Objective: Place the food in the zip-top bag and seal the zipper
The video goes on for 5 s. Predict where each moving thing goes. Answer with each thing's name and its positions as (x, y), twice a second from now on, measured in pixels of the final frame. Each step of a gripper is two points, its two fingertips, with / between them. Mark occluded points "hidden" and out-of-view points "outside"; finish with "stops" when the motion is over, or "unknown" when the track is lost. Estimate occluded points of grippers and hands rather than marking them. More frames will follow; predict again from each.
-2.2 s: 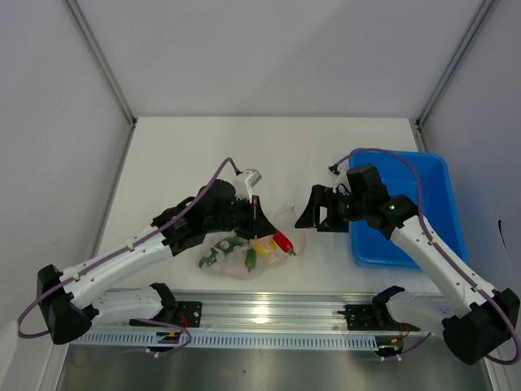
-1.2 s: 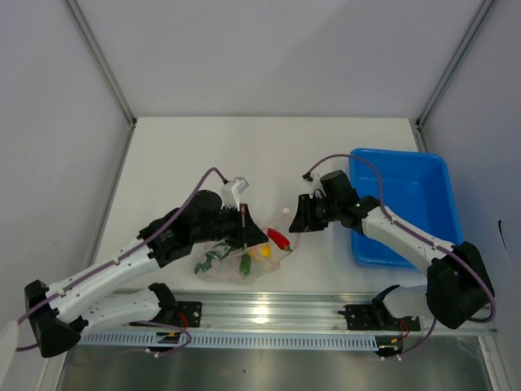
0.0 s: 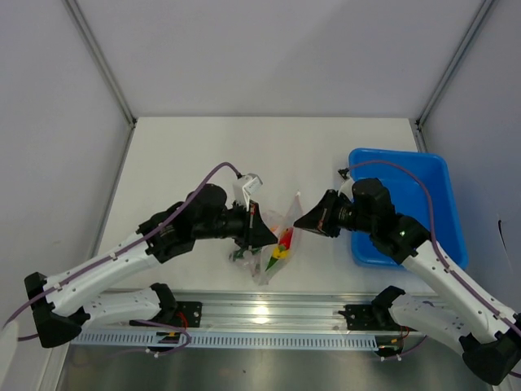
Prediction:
clear zip-top bag: (269, 241) (278, 234) (282, 235) (282, 235) (281, 235) (268, 238) (263, 248) (264, 263) (266, 271) (262, 264) (266, 246)
red chili pepper: (286, 239) (286, 239) (284, 258) (283, 260) (286, 257) (272, 265) (266, 279) (269, 295) (273, 304) (275, 291) (284, 270)
yellow mango: (278, 248) (273, 232) hidden hidden (290, 236) (281, 240) (277, 251) (281, 268) (287, 277) (289, 265) (297, 248)
dark green cucumber: (243, 253) (258, 261) hidden hidden (281, 251) (273, 256) (267, 269) (269, 286) (272, 295) (274, 283) (284, 264)
robot's left gripper: (277, 240)/(277, 240) (282, 237)/(282, 237) (285, 233)/(300, 245) (287, 226)/(307, 241) (281, 226)/(288, 230) (273, 232)/(273, 232) (273, 253)/(273, 253) (268, 266)/(268, 266) (271, 270)/(271, 270) (270, 260)/(270, 260) (244, 218)/(264, 233)
robot's right gripper: (295, 223)/(295, 223) (299, 211)/(299, 211) (301, 207)/(301, 207) (295, 208)/(295, 208) (295, 201)/(300, 208) (299, 198)/(321, 201) (297, 237)/(310, 215) (307, 243)/(306, 218) (297, 252)/(290, 231) (290, 238)/(290, 238) (283, 223)/(283, 223)

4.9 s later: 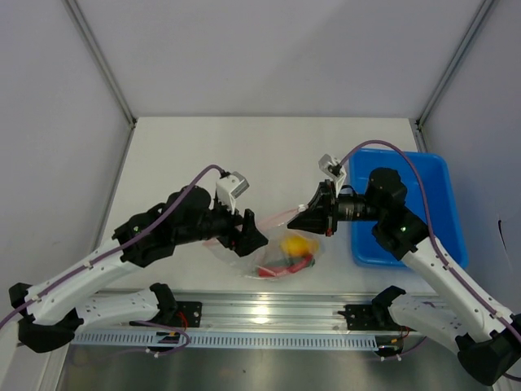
clear zip-top bag: (267, 245) (261, 249) (259, 256) (258, 259) (262, 257) (280, 253) (300, 246) (307, 245) (295, 237) (287, 216) (274, 209)
red chili pepper: (285, 268) (282, 276) (276, 279) (273, 281) (277, 281) (291, 279) (311, 273) (314, 276) (311, 270) (304, 246) (284, 226)
yellow mango: (298, 246) (296, 256) (294, 259) (294, 262) (298, 263) (315, 263) (337, 259) (340, 264) (332, 259) (313, 234) (298, 214)
dark green cucumber: (284, 262) (285, 270) (280, 272) (277, 274) (283, 275) (301, 276) (321, 272) (325, 278) (320, 276) (306, 257) (299, 242)
green pepper: hidden (280, 280) (277, 283) (275, 284) (280, 285) (297, 285) (317, 280) (320, 285) (311, 280) (299, 257) (283, 239)
robot's left gripper: (248, 224)/(267, 239) (264, 208)/(277, 221) (287, 223)/(289, 228) (290, 229)/(290, 229) (290, 228)/(290, 228) (284, 229)/(284, 229) (264, 227)/(264, 227) (238, 236)/(238, 236) (203, 225)/(225, 235) (194, 229)/(217, 237) (201, 236)/(223, 245)
robot's right gripper: (287, 224)/(287, 224) (277, 231)/(277, 231) (276, 241)/(276, 241) (277, 244)/(277, 244) (281, 239)/(281, 239) (292, 229)/(292, 229) (312, 216)/(312, 216) (324, 213)/(324, 213) (306, 213)/(306, 213) (294, 168)/(296, 168) (295, 143)/(318, 147)

